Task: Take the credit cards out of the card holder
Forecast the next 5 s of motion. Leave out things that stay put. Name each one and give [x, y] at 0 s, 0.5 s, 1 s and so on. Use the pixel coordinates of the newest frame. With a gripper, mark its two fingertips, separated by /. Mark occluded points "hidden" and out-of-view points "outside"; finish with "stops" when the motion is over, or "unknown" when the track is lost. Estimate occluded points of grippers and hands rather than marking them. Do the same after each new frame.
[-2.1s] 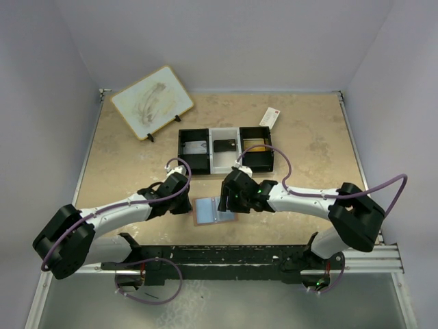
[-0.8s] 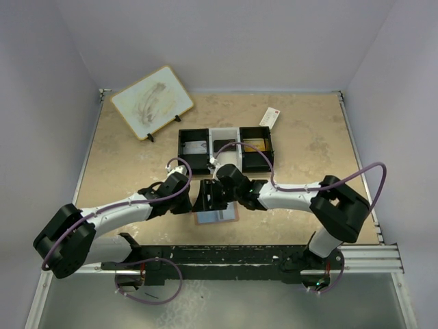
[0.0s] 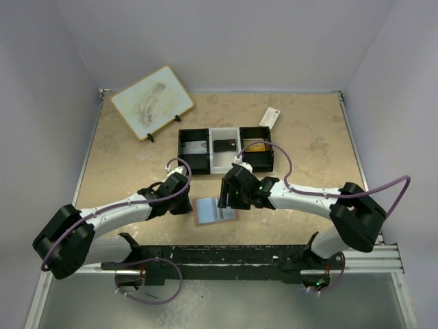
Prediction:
robot's right gripper: [219, 205]/[232, 206] [219, 206]/[231, 207] [215, 205]/[226, 205] [220, 206]/[232, 207] [215, 206]/[227, 206] [204, 207]/[215, 207] [216, 203]/[229, 204] [218, 205]/[231, 207] [209, 207]/[221, 208] [219, 204]/[233, 205] [220, 205]/[232, 205]

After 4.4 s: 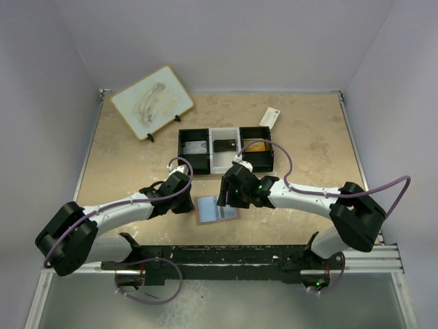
silver credit card with printed face: [227, 208] [226, 207] [225, 207] [217, 208] [206, 210] [204, 210] [207, 210] [210, 209] [213, 209] [216, 209] [218, 208]
robot's left gripper: [193, 208]/[194, 208] [193, 208]/[194, 208] [193, 208]/[194, 208] [193, 208]/[195, 208] [187, 207]/[190, 207] [196, 198]/[200, 197] [197, 212]/[199, 212] [197, 211]/[198, 211] [197, 211]/[198, 211] [197, 211]/[198, 211] [195, 204]/[198, 204]
robot's right gripper: [218, 203]/[231, 205] [220, 205]/[233, 206] [218, 204]/[229, 204] [204, 197]/[214, 197] [197, 200]/[206, 200] [209, 203]/[214, 203] [210, 208]/[213, 209] [213, 207]/[213, 207] [218, 209]/[218, 209] [217, 209]/[217, 209] [220, 207]/[220, 207]

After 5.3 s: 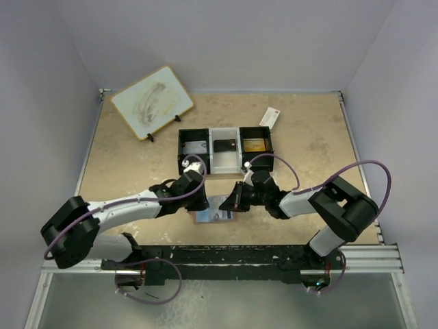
silver credit card with printed face: [217, 208] [216, 208] [222, 204] [224, 182] [212, 163] [195, 138] hidden hidden hidden hidden [199, 147]
robot's left gripper: [206, 205]/[209, 205] [206, 207]/[206, 207] [200, 208]/[201, 208] [183, 190]/[197, 189] [131, 169]/[151, 162] [118, 172]/[138, 163] [113, 171]/[133, 162] [113, 171]/[133, 162] [113, 171]/[133, 162] [114, 171]/[134, 162] [124, 170]/[144, 163]
robot's right gripper: [220, 207]/[220, 207] [214, 207]/[215, 207] [222, 202]/[222, 202] [225, 183]/[225, 183] [216, 165]/[216, 165] [196, 139]/[196, 139] [196, 143]/[196, 143] [198, 141]/[198, 141] [200, 147]/[201, 144] [197, 152]/[198, 141] [203, 145]/[210, 137]

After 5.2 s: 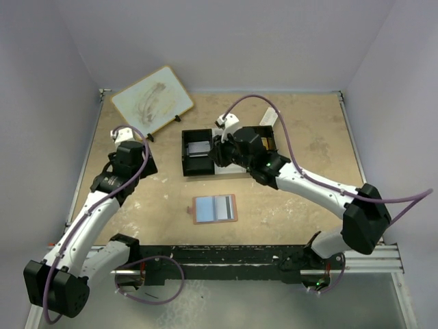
brown card holder with blue sleeves: [215, 209] [215, 209] [214, 209] [216, 207] [219, 206] [220, 208] [221, 210] stops
silver credit card with black stripe: [224, 208] [224, 208] [224, 208] [221, 202] [217, 197] [216, 200] [215, 203] stops
robot's left gripper: [131, 170]/[151, 164] [189, 182]/[205, 186] [199, 193]/[215, 199] [201, 201]/[215, 207] [210, 218]/[222, 220] [220, 221]/[234, 224] [196, 195]/[210, 195] [204, 199]/[215, 200] [208, 201]/[212, 201] stops
robot's right gripper: [208, 154]/[211, 152] [219, 220]/[224, 220] [221, 224]/[229, 227] [224, 208]/[230, 212] [218, 194]/[226, 196] [227, 191]/[237, 191] [225, 201]/[229, 202] [219, 206]/[221, 208] [219, 207]/[220, 208] [218, 206]/[219, 208] [221, 203]/[223, 206]

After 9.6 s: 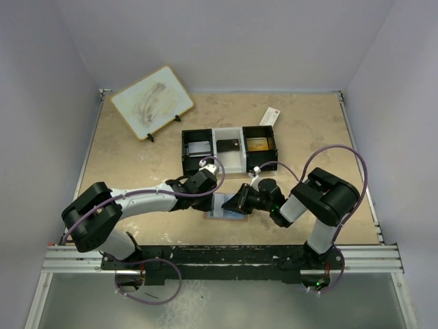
silver credit card with black stripe: [217, 205] [217, 206] [218, 207] [218, 207] [218, 207] [219, 207] [221, 208] [224, 209] [228, 210] [231, 211] [232, 211]
robot's left gripper: [211, 208]/[212, 209] [211, 208]/[213, 208] [205, 208]/[212, 209] [212, 206]/[214, 206] [216, 207]/[217, 207] [209, 205]/[211, 205] [212, 206]/[213, 206] [214, 204]/[215, 204] [215, 203]/[215, 204] [214, 204]/[215, 204] [221, 197]/[226, 198]
robot's right gripper: [221, 206]/[222, 206] [225, 206]/[225, 206] [228, 206]/[228, 206] [223, 207]/[226, 208] [222, 207]/[224, 208] [224, 207]/[226, 209] [224, 208]/[225, 208] [230, 208]/[230, 208] [234, 211]/[234, 211] [242, 214]/[242, 214] [241, 213]/[241, 213]

